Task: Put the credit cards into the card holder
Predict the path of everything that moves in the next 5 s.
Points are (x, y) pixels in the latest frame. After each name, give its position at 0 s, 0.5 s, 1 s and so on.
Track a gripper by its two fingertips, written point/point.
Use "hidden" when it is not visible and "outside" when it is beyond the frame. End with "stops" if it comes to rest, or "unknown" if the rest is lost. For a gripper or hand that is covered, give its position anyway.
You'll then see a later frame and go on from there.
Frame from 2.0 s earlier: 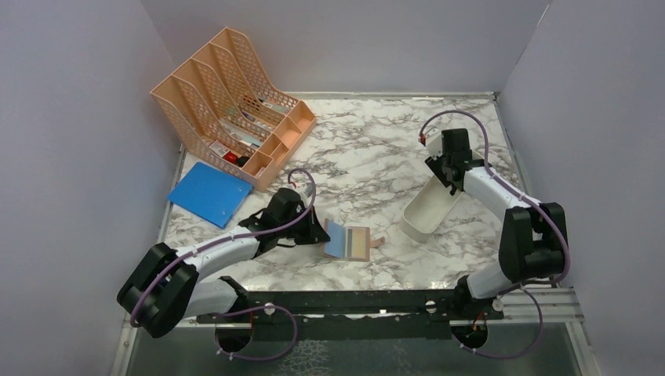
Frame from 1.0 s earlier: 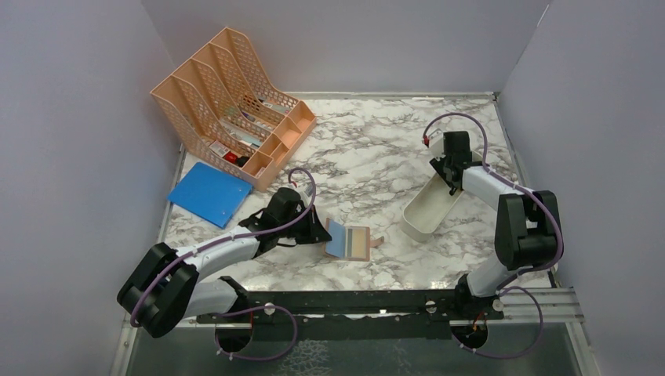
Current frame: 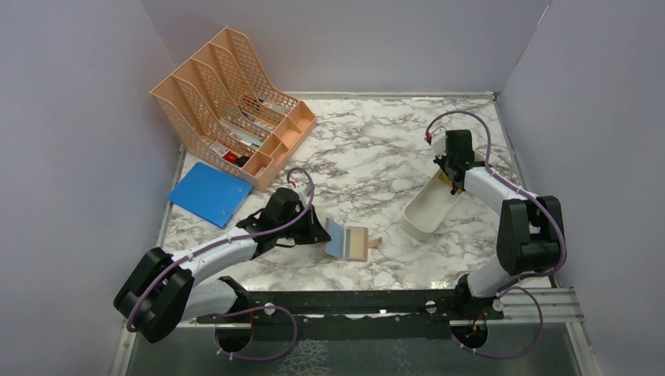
gold credit card: (450, 179) hidden hidden hidden hidden hidden (447, 168) (426, 159) (394, 189) (377, 206) (364, 218)
robot's right gripper: (460, 171)/(463, 169) (460, 171)/(461, 170) (451, 177)/(463, 169) (457, 176)/(463, 171) (460, 172)/(462, 171) (457, 171)/(457, 171) (452, 159)/(452, 159) (427, 155)/(427, 155) (400, 187)/(400, 187) (365, 219)/(365, 219) (352, 229)/(352, 229)

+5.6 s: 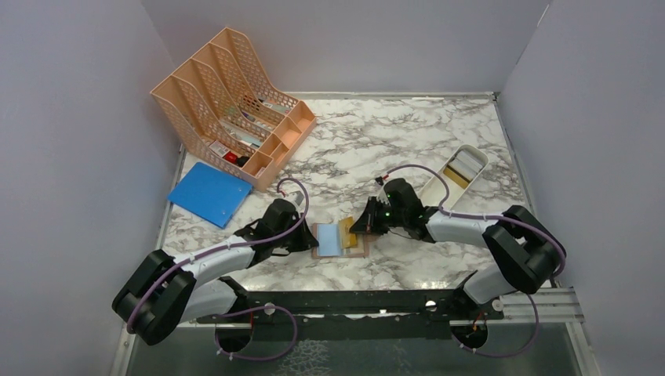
gold credit card: (348, 233) (347, 235) (347, 237) (346, 237) (344, 238) (343, 239) (338, 240) (334, 241) (330, 242) (330, 238) (331, 236)
robot's right gripper: (351, 230)/(351, 230) (348, 234)/(348, 234) (351, 235)/(351, 235) (348, 236)/(348, 236) (344, 237)/(347, 238) (347, 235)/(353, 236) (332, 238)/(339, 239) (332, 238)/(338, 239) (330, 239)/(336, 240) (339, 234)/(342, 234) (343, 239)/(345, 239)

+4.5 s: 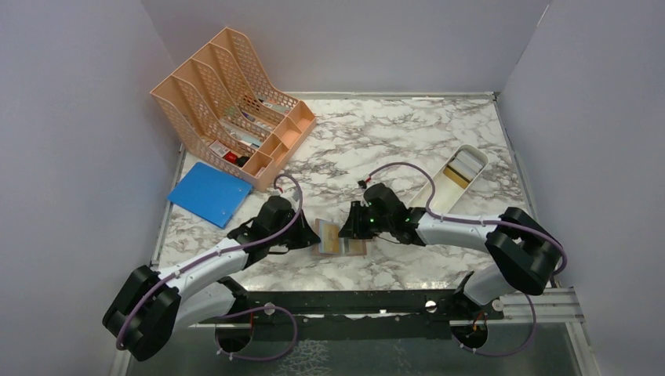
gold credit card: (330, 238) (331, 236) (333, 236) (335, 237) (341, 238) (352, 242) (364, 246) (364, 246) (359, 238) (351, 227) (353, 235)
robot's left gripper: (319, 239)/(319, 239) (323, 237)/(325, 236) (329, 236)/(329, 236) (332, 238)/(332, 238) (334, 236)/(334, 236) (331, 239)/(331, 239) (331, 239)/(332, 239) (335, 235)/(339, 235) (334, 231)/(334, 231) (328, 227)/(328, 227) (338, 229)/(338, 229)
robot's right gripper: (339, 234)/(343, 234) (343, 239)/(345, 239) (341, 239)/(344, 239) (339, 240)/(342, 240) (339, 240)/(344, 240) (346, 238)/(354, 237) (350, 238)/(355, 238) (349, 238)/(355, 238) (350, 231)/(360, 230) (350, 239)/(355, 238) (354, 232)/(362, 231)

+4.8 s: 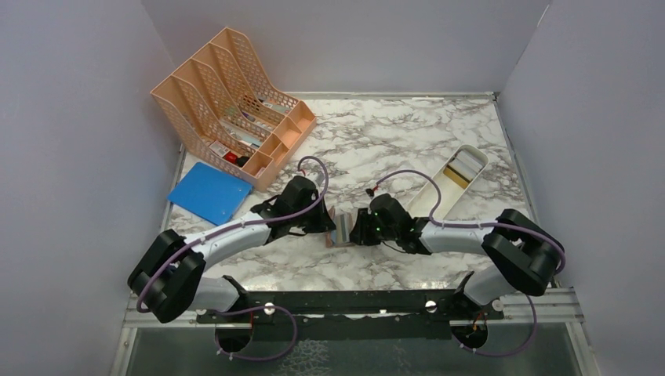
pink card holder with blue sleeves: (346, 228) (352, 239) stops
gold credit card: (351, 228) (355, 242) stops
robot's left gripper: (335, 227)/(335, 227) (338, 235)/(338, 235) (332, 234)/(335, 234) (328, 239)/(332, 239) stops
robot's right gripper: (348, 238)/(354, 237) (358, 211)/(373, 207) (387, 173)/(408, 165) (434, 163)/(452, 155) (444, 168)/(459, 159) (448, 166)/(464, 157) (457, 179)/(473, 170) (464, 176)/(475, 169) (463, 176)/(476, 169) (466, 174)/(471, 171) (469, 171)/(471, 170)

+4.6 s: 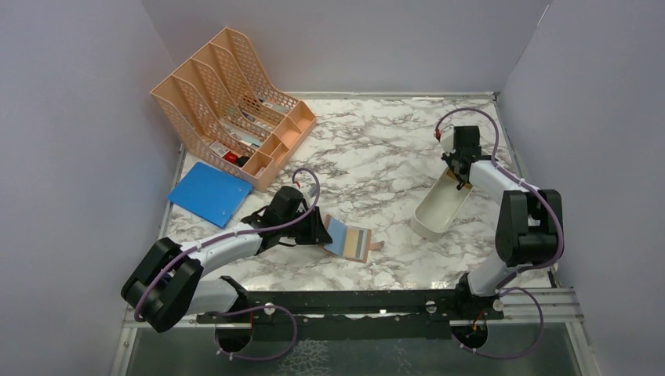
gold credit card with black stripe: (458, 180) (459, 177) (460, 174) (451, 159) (415, 166) (373, 206) (355, 221) (349, 227) (347, 232) stops
robot's right gripper: (466, 173)/(471, 170) (469, 173)/(470, 172) (464, 176)/(464, 176) (462, 147)/(462, 147) (421, 166)/(421, 166) (376, 213)/(376, 213) (358, 224)/(358, 224) (356, 230)/(356, 230) stops

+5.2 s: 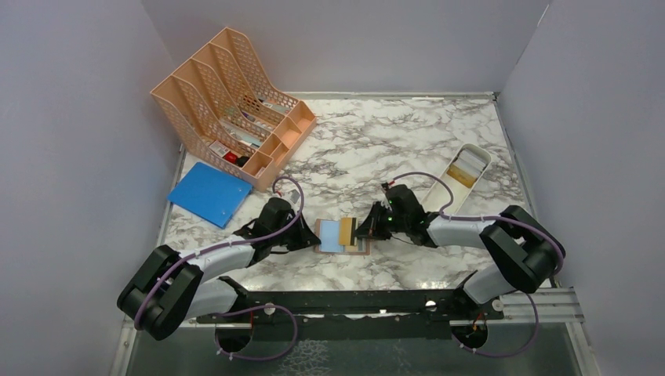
pink card holder with blue sleeves: (343, 237) (343, 237) (343, 237) (343, 237) (343, 237) (343, 237) (347, 237) (350, 236) (353, 236) stops
gold credit card with black stripe: (347, 232) (346, 234) (342, 236) (339, 237) (336, 237) (332, 236) (335, 235) (339, 234) (342, 233) (344, 233) hidden
robot's left gripper: (320, 241)/(320, 241) (320, 241)/(320, 241) (320, 241)/(320, 241) (321, 241)/(321, 241) (322, 241)/(322, 241) (322, 241)/(322, 241) (325, 238)/(329, 237) (329, 236)/(333, 235) (337, 234)/(337, 234) (341, 233)/(341, 233) (344, 233)/(344, 233)
robot's right gripper: (355, 233)/(355, 233) (353, 237)/(353, 237) (349, 239)/(349, 239) (342, 238)/(346, 239) (341, 237)/(347, 238) (336, 237)/(341, 238) (344, 233)/(348, 233) (351, 233)/(353, 233) stops

